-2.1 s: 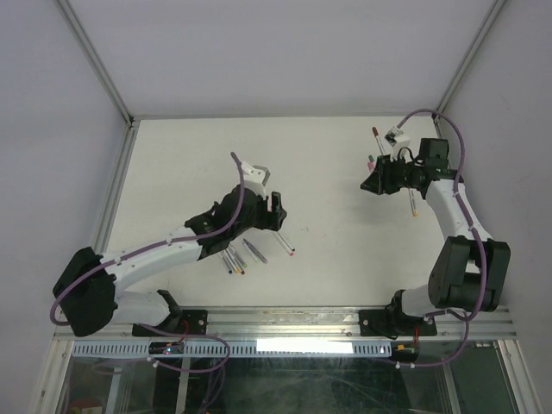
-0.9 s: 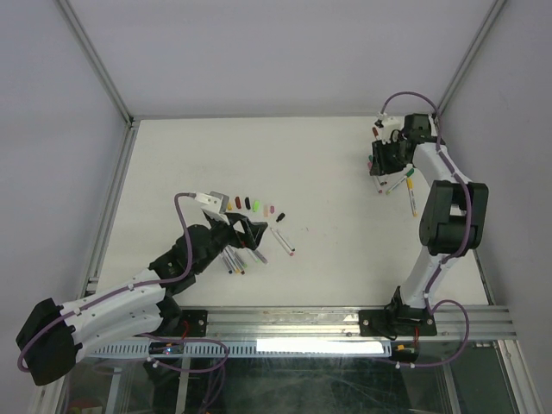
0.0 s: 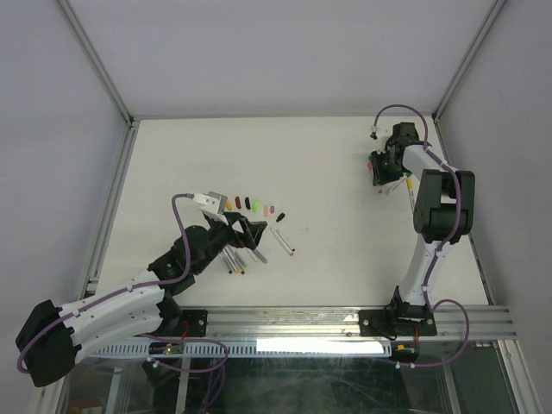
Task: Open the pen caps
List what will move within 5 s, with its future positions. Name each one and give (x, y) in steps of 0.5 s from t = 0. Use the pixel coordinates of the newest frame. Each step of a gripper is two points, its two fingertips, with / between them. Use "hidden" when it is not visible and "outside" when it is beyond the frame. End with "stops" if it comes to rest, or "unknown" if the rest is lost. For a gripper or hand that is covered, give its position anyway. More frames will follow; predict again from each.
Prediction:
white pen with pink tip: (375, 179) (363, 184) (351, 188) (345, 190) (333, 196) (320, 199) (315, 197) (311, 193) (308, 196) (306, 201) (305, 196)
pink pen cap: (370, 166) (355, 170) (341, 175) (333, 177) (321, 183) (308, 187) (305, 184) (301, 180) (300, 183) (298, 187) hidden
robot's left gripper: (240, 213)/(265, 221) (239, 212)/(264, 220) (243, 212)/(267, 221) (254, 211)/(275, 220) (266, 210)/(283, 215) (276, 203)/(294, 202) (286, 190)/(299, 182) (294, 184)/(305, 173) (301, 180)/(304, 176) (303, 182)/(304, 180) (304, 174)/(305, 173)
robot's right gripper: (375, 184)/(379, 183) (369, 185)/(370, 185) (348, 195)/(351, 193) (347, 194)/(347, 194) (337, 198)/(337, 198) (324, 204)/(324, 204) (318, 201)/(318, 201) (315, 199)/(315, 199) (313, 199)/(313, 199) (310, 201)/(314, 200) (300, 203)/(302, 202)

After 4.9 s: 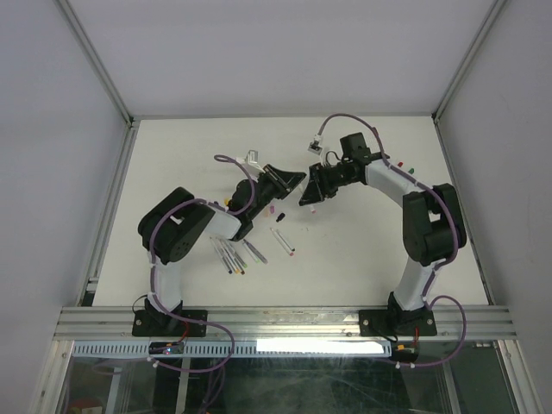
white pen with pink tip: (306, 198) (298, 190) (304, 205) (308, 230) (301, 235) stops
robot's left gripper: (303, 174)/(304, 174) (283, 150)/(284, 149) (220, 112)/(220, 111) (223, 172)/(224, 171) (237, 191)/(238, 190) (259, 206)/(260, 206) (287, 208)/(290, 208) (301, 213)/(303, 213) (300, 211)/(303, 211) (289, 209)/(291, 209) (288, 209)/(292, 209)
robot's right gripper: (301, 203)/(305, 200) (293, 197)/(293, 197) (299, 214)/(300, 213) (305, 237)/(306, 237) (302, 236)/(308, 234) (305, 228)/(310, 225) (334, 203)/(339, 200) (343, 200)/(348, 197) stops

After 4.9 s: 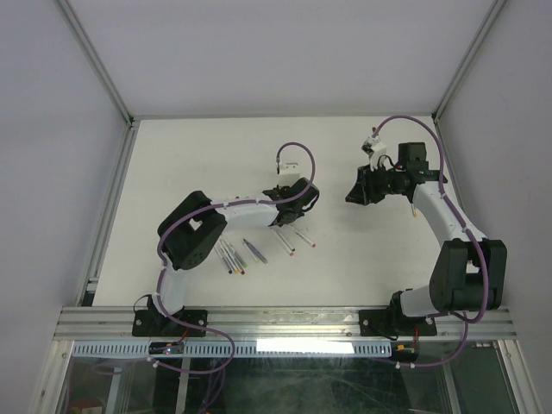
white pen with green tip: (377, 172) (377, 172) (377, 172) (377, 172) (377, 172) (377, 172) (377, 172) (376, 172) (372, 175) (352, 193) (341, 206)
dark green pen cap: hidden hidden hidden hidden hidden hidden hidden hidden (366, 162) (342, 182) (328, 195)
robot's left gripper: (289, 209)/(292, 209) (287, 209)/(293, 209) (285, 195)/(301, 196) (259, 209)/(286, 217) (253, 212)/(278, 221) (252, 215)/(277, 224) stops
robot's right gripper: (347, 198)/(352, 196) (347, 198)/(353, 195) (350, 197)/(356, 194) (356, 193)/(364, 190) (358, 167)/(378, 155) (364, 180)/(385, 173) (370, 179)/(390, 174) (372, 171)/(382, 168) (375, 173)/(376, 172) (351, 193)/(352, 193) (338, 209)/(339, 208)

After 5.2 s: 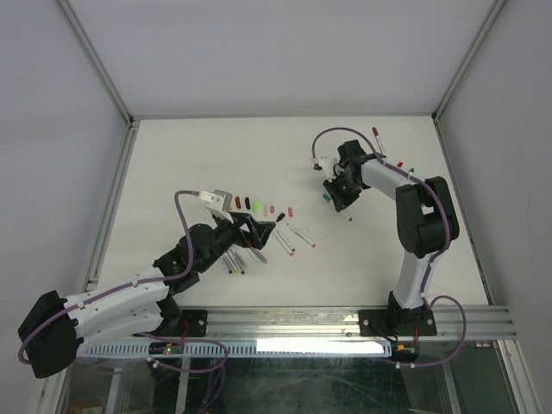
white pen with green tip: (339, 209) (339, 209) (339, 209) (340, 210) (337, 206) (332, 202) (326, 202) (323, 205) (321, 207) (322, 202) (317, 192)
dark green pen cap: (327, 198) (327, 198) (327, 198) (328, 199) (326, 193) (321, 188) (316, 187) hidden hidden hidden hidden
robot's left gripper: (250, 214)/(274, 222) (251, 214)/(275, 221) (253, 212)/(277, 220) (261, 208)/(280, 214) (283, 194)/(299, 193) (299, 190)/(312, 183) (308, 186)/(317, 181) (317, 187)/(319, 186) (317, 188)/(318, 187) (318, 183)/(320, 183) (307, 156)/(308, 156)
robot's right gripper: (338, 210)/(339, 208) (338, 210)/(340, 208) (339, 209)/(340, 208) (338, 209)/(339, 209) (337, 208)/(338, 207) (327, 199)/(328, 198) (324, 200)/(324, 200) (321, 205)/(321, 204) (316, 207)/(325, 201) (316, 207)/(317, 206) (311, 190)/(311, 190)

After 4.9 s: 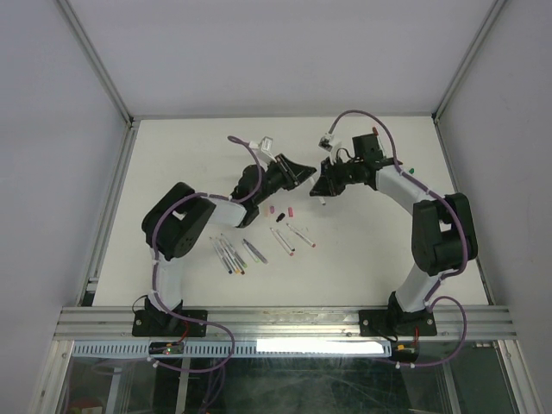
white pen with green tip: (317, 190) (317, 205) (318, 220) (315, 230) (311, 234) stops
robot's left gripper: (311, 167)/(312, 166) (251, 105)/(252, 104) (250, 163)/(252, 162) (252, 184)/(254, 183) (261, 190)/(263, 190) (273, 204)/(275, 204) (294, 215)/(297, 215) (304, 222)/(307, 222) (311, 220)/(314, 220) (305, 212)/(308, 212) (297, 212)/(300, 212)
robot's right gripper: (312, 194)/(312, 193) (314, 210)/(314, 210) (316, 228)/(317, 227) (313, 236)/(315, 234) (312, 236)/(316, 234) (317, 225)/(322, 223) (329, 213)/(333, 211) (336, 208)/(341, 207) stops

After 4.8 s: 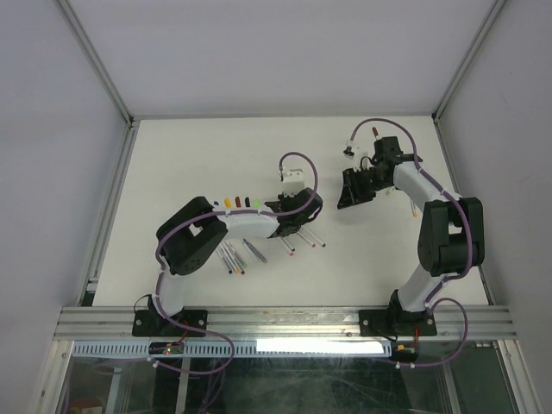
white pen with brown cap: (379, 142) (379, 142) (379, 142) (379, 142) (379, 142) (379, 142) (379, 142) (379, 142) (376, 148) (360, 169) (346, 191)
robot's left gripper: (297, 212)/(300, 212) (296, 213)/(300, 213) (294, 213)/(301, 213) (289, 199)/(304, 199) (252, 203)/(282, 207) (235, 202)/(264, 205) (232, 205)/(259, 210) (234, 205)/(260, 211) (234, 206)/(260, 212) (236, 208)/(261, 214) (239, 209)/(263, 215)
robot's right gripper: (339, 207)/(344, 205) (339, 206)/(344, 205) (340, 206)/(345, 205) (340, 201)/(344, 200) (343, 193)/(348, 191) (355, 150)/(371, 143) (375, 145)/(391, 143) (379, 149)/(384, 148) (380, 152)/(380, 152) (364, 176)/(365, 176) (351, 198)/(352, 198)

